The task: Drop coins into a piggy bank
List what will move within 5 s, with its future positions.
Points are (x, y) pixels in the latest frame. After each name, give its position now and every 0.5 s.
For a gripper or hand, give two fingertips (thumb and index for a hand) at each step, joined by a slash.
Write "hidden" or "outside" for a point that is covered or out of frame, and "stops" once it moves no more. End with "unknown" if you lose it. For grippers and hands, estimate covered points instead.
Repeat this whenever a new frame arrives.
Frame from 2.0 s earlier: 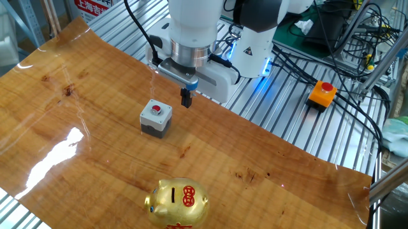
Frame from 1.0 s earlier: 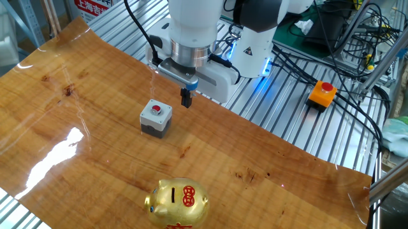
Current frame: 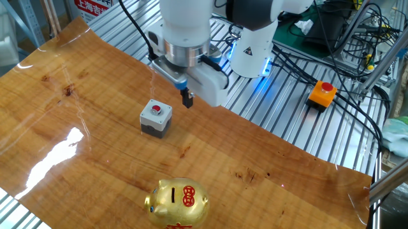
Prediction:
gripper: (187, 105)/(187, 105) (184, 106)/(184, 106) (182, 110)/(182, 110) (182, 110)/(182, 110) (181, 110)/(181, 110) (181, 110)/(181, 110) (182, 110)/(182, 110) (177, 113)/(177, 113) (165, 116)/(165, 116) (157, 117)/(157, 117) (156, 118)/(156, 118)

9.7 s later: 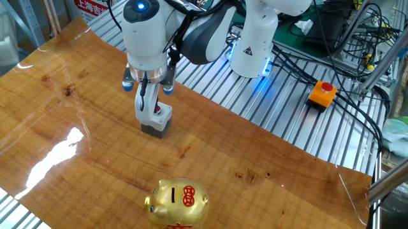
gripper: (154, 111)/(154, 111) (154, 111)/(154, 111) (154, 111)/(154, 111) (154, 111)/(154, 111) (156, 100)/(151, 123) (156, 104)/(149, 126) stops

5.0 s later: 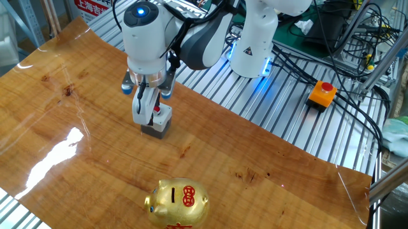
human hand: outside outside outside outside outside outside outside (243, 194)/(241, 185) (195, 156)/(192, 140) (169, 135)/(165, 115) (167, 134)/(165, 116)
gripper: (157, 105)/(150, 127) (157, 105)/(150, 127) (157, 105)/(150, 127) (157, 105)/(150, 127) (154, 111)/(154, 111) (154, 111)/(154, 111) (154, 111)/(154, 111) (158, 111)/(158, 111) stops

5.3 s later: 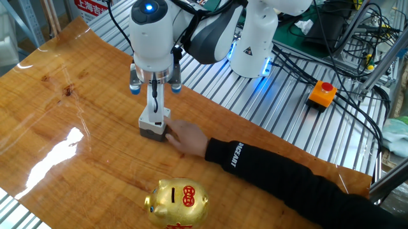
human hand: (166, 135)/(164, 118) (167, 125)/(165, 119) (167, 120)/(167, 116) (167, 119)/(167, 115) (168, 118)/(168, 114) (168, 118)/(168, 114) (168, 118)/(168, 114) (168, 117)/(168, 113) (179, 122)/(180, 116) (214, 163)/(215, 156) (282, 227)/(282, 221)
gripper: (158, 101)/(158, 120) (159, 101)/(159, 124) (159, 105)/(159, 129) (159, 105)/(159, 128) (159, 104)/(160, 128) (159, 104)/(160, 128) (159, 104)/(160, 128) (159, 104)/(160, 128) (162, 113)/(162, 113) (163, 114)/(163, 114) (166, 116)/(166, 116)

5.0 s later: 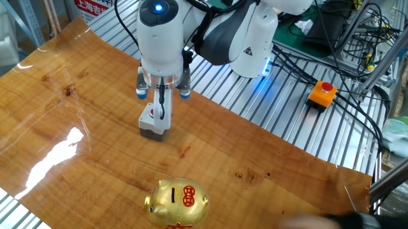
gripper: (166, 117)/(166, 117) (170, 119)/(170, 119) (170, 119)/(170, 119) (170, 119)/(170, 119) (170, 120)/(170, 120) (172, 123)/(172, 123) (176, 130)/(176, 130) (179, 137)/(179, 137) (180, 145)/(180, 145) (180, 152)/(180, 152) (181, 158)/(181, 158)

